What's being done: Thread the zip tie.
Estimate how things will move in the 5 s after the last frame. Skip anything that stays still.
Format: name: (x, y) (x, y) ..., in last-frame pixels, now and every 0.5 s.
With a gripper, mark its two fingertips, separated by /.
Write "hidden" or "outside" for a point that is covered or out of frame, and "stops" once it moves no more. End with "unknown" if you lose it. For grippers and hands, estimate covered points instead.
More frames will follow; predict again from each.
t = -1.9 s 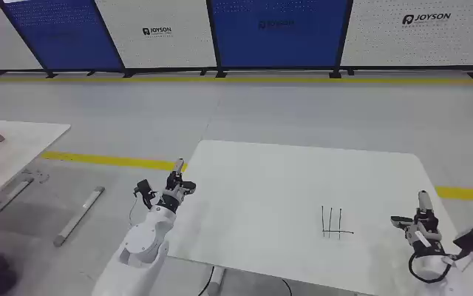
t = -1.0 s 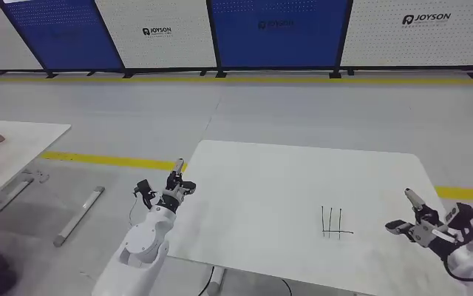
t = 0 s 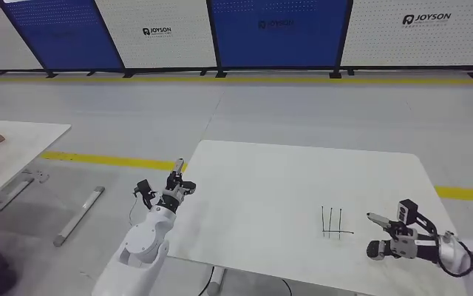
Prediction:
black zip tie: (338, 232) (338, 232) (338, 232) (338, 232) (338, 232) (338, 232) (338, 232) (338, 232) (339, 233) (335, 225) (329, 214)
robot's right gripper: (369, 214)/(367, 251) (364, 217)/(364, 250) (361, 216)/(366, 243) (354, 229)/(362, 239) (353, 224)/(359, 240) (350, 223)/(357, 238) (350, 231)/(353, 237) (349, 231)/(352, 237) (350, 233)/(350, 233) (361, 229)/(361, 229) (356, 226)/(356, 226)

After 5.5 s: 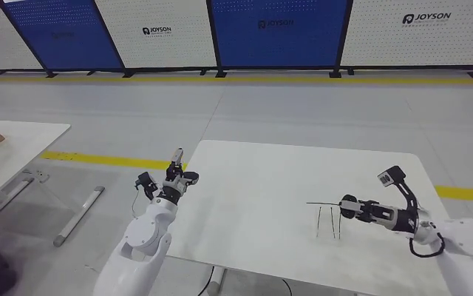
black zip tie: (324, 203) (308, 196) (293, 204) (286, 198) (283, 198) (280, 199) (279, 199) stops
robot's left gripper: (194, 173)/(180, 147) (217, 166)/(207, 140) (243, 189)/(235, 162) (260, 206)/(258, 181) (267, 210)/(265, 185) (272, 207)/(267, 179) (279, 206)/(272, 177) (281, 206)/(274, 178) (280, 199)/(278, 185) (279, 193)/(279, 193) (279, 194)/(279, 194)
robot's right gripper: (339, 204)/(339, 204) (321, 196)/(321, 196) (304, 204)/(304, 204) (297, 198)/(297, 198) (293, 200)/(293, 200) stops

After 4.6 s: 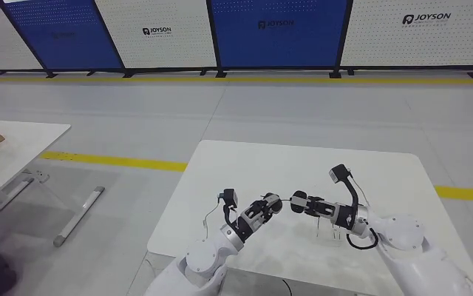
black zip tie: (278, 199) (276, 201) (265, 195) (264, 197) (259, 191) (255, 177) (255, 182) (257, 188) (249, 165) (250, 170) (257, 184)
robot's left gripper: (279, 194)/(279, 193) (279, 195)/(279, 194) (267, 189)/(267, 189) (266, 192)/(266, 192) (261, 188)/(261, 188) (254, 161)/(254, 161) (261, 176)/(260, 176) (264, 194)/(264, 194) (247, 151)/(246, 151) (258, 176)/(258, 176) (270, 199)/(270, 199)
robot's right gripper: (289, 200)/(289, 200) (291, 199)/(291, 201) (300, 198)/(301, 207) (294, 208)/(304, 214) (296, 205)/(313, 211) stops

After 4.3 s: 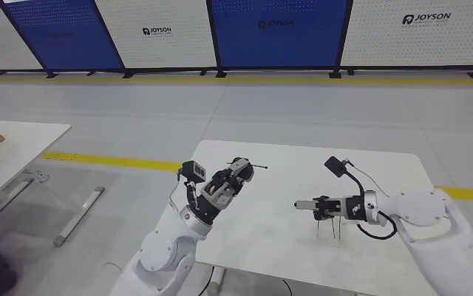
black zip tie: (247, 164) (254, 178) (261, 192) (268, 206) stops
robot's left gripper: (248, 158)/(248, 157) (268, 198)/(268, 198) stops
robot's right gripper: (296, 205)/(313, 211) (296, 205)/(313, 211) (298, 206)/(320, 211) (311, 210)/(348, 212) (317, 206)/(359, 203) (308, 209)/(343, 205) (302, 210)/(340, 208) (303, 204)/(339, 207) (302, 207)/(336, 209) (300, 207)/(335, 210) (308, 210)/(344, 215)

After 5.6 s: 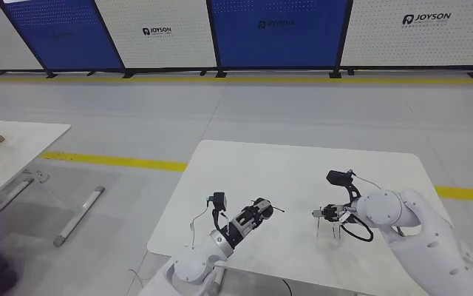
black zip tie: (333, 223) (333, 223) (333, 223) (334, 223) (334, 223) (332, 222) (334, 218) (336, 214) (339, 210) (339, 207) (338, 205)
robot's right gripper: (312, 214)/(336, 217) (318, 217)/(340, 221) (319, 219)/(341, 223) (320, 217)/(340, 221) (322, 217)/(337, 220) (322, 218)/(333, 221) (327, 219)/(327, 219) (333, 210)/(334, 210) (338, 203)/(338, 203) stops

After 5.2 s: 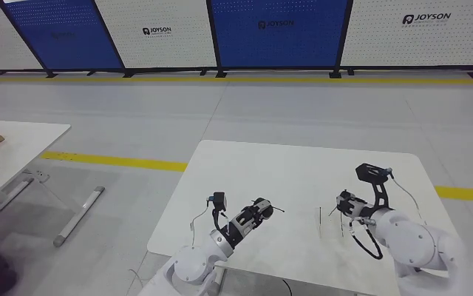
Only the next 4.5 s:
black zip tie: (268, 206) (270, 203) (282, 193) stops
black zip tie: (338, 204) (334, 195) (329, 190) (325, 189) (321, 190) (321, 194) stops
robot's left gripper: (270, 199)/(270, 199) (270, 199)/(270, 199) (287, 187)/(287, 187) stops
robot's right gripper: (336, 199)/(337, 199) (336, 189)/(336, 190) (328, 183)/(329, 183) (323, 182)/(323, 182) (323, 183)/(323, 183) (323, 187)/(323, 187) (322, 187)/(322, 187) stops

